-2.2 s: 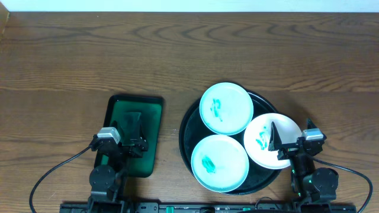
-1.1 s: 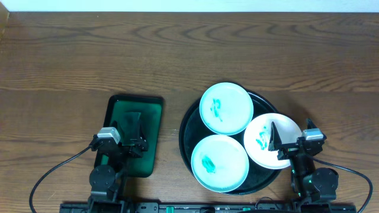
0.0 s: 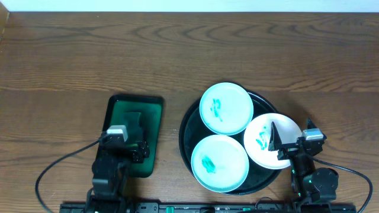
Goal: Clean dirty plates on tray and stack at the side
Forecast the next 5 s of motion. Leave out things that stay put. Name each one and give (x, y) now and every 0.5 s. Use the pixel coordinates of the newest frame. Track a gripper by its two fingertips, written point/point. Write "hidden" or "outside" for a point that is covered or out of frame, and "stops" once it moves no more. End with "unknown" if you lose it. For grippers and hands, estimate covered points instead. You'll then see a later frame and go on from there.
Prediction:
robot's left gripper: (119, 127)/(143, 127) (116, 108)/(143, 109) (117, 105)/(144, 104) stops
robot's right gripper: (273, 123)/(305, 119) (273, 123)/(305, 119) (273, 123)/(305, 119) (273, 123)/(305, 119) (273, 123)/(305, 119) (273, 123)/(305, 119) (273, 123)/(305, 119) (263, 127)/(290, 124) (252, 112)/(275, 111) (241, 114)/(269, 115) (239, 99)/(266, 98)

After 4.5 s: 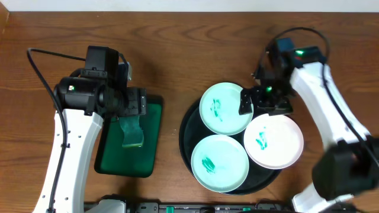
robot's left gripper: (118, 105)/(145, 103) (118, 105)/(145, 103) (118, 105)/(145, 103) (118, 105)/(145, 103) (118, 105)/(145, 103) (117, 105)/(146, 103) (116, 105)/(119, 104) (116, 125)/(141, 121) (123, 124)/(141, 121) (122, 128)/(139, 124) (125, 130)/(141, 126)
robot's right gripper: (241, 114)/(269, 115) (239, 99)/(266, 98) (239, 104)/(266, 104) (235, 108)/(251, 108) (240, 112)/(246, 113) (243, 113)/(243, 113) stops

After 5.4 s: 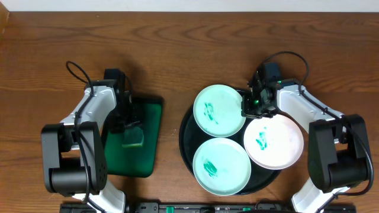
robot's left gripper: (124, 130)/(142, 125) (122, 132)/(144, 127) (123, 128)/(140, 123) (125, 128)/(140, 124) (127, 127)/(139, 124) (122, 128)/(144, 122) (132, 125)/(135, 125) (133, 125)/(134, 125) (127, 127)/(141, 123) (130, 126)/(138, 124) (134, 126)/(135, 126)

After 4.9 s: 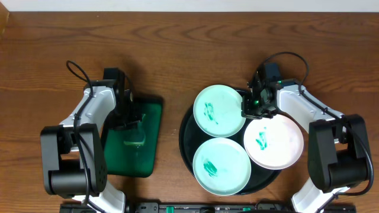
green sponge: (135, 128) (134, 128) (121, 105) (117, 89) (114, 88) (114, 88) (114, 88) (115, 91) (131, 111) (179, 114) (207, 124)
robot's left gripper: (134, 126)/(135, 126) (131, 124)/(133, 123) (117, 103)/(119, 103) (111, 88)/(113, 87) (108, 87)/(110, 87) (108, 87)/(110, 87) (108, 87)/(110, 87) (108, 87)/(110, 87) (127, 115)/(128, 114) (179, 111)/(180, 111) (207, 121)/(208, 121)

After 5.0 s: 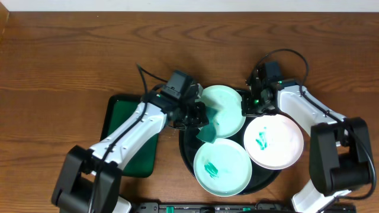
green sponge: (207, 124) (214, 120) (211, 118) (213, 117) (214, 114) (212, 111) (208, 108) (199, 114) (202, 118) (211, 121) (219, 124)
mint green plate: (219, 111) (220, 116) (220, 118) (221, 111) (219, 113) (217, 114) (216, 115) (211, 120) (212, 123) stops
mint green plate: (223, 167) (224, 168) (224, 168) (223, 167) (224, 169) (224, 170) (224, 170) (226, 175) (228, 177) stops
robot's left gripper: (207, 121)/(208, 121) (213, 118)/(214, 118) (211, 116)/(212, 115) (211, 114)/(212, 114) (211, 111)/(212, 111) (230, 115)/(231, 115) (201, 106)/(202, 106) (190, 115)/(191, 114) (196, 116)/(197, 116) (214, 119)/(215, 119) (224, 123)/(225, 123)
robot's right gripper: (244, 111)/(244, 111) (246, 115)/(246, 115) (245, 117)/(245, 117) (247, 113)/(247, 113) (243, 118)/(243, 118) (242, 118)/(242, 118) (241, 119)/(241, 119) (236, 121)/(236, 121) (239, 122)/(239, 122) stops

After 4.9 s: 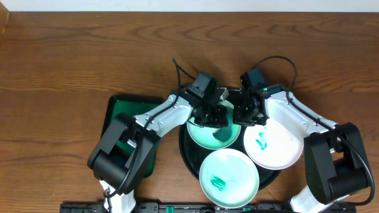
green sponge: (223, 125) (209, 121) (199, 117) (206, 118) (217, 121) (223, 121) (220, 116) (205, 113) (192, 118) (165, 123) (140, 128)
mint green plate: (214, 123) (214, 123) (213, 121) (214, 121) (216, 121) (218, 121) (218, 120) (217, 120) (217, 120) (220, 110) (224, 101)
mint green plate: (229, 178) (228, 178) (223, 176) stops
white plate: (274, 141) (273, 141) (271, 144) stops
robot's left gripper: (227, 123)/(228, 123) (199, 119)/(200, 119) (190, 116)/(191, 116) (211, 114)/(212, 114) (223, 121)/(224, 121) (234, 120)/(235, 120) (224, 114)/(225, 113) (199, 109)/(200, 109) (195, 110)/(196, 110) (149, 124)/(150, 123) (138, 122)/(139, 121)
robot's right gripper: (240, 121)/(240, 121) (240, 121)/(240, 121) (238, 121)/(238, 121) (240, 122)/(240, 122) (243, 122)/(243, 122) (243, 122)/(243, 122) (244, 123)/(244, 123) (243, 122)/(243, 122) (243, 122)/(243, 122) (241, 114)/(241, 114) (253, 95)/(253, 95)

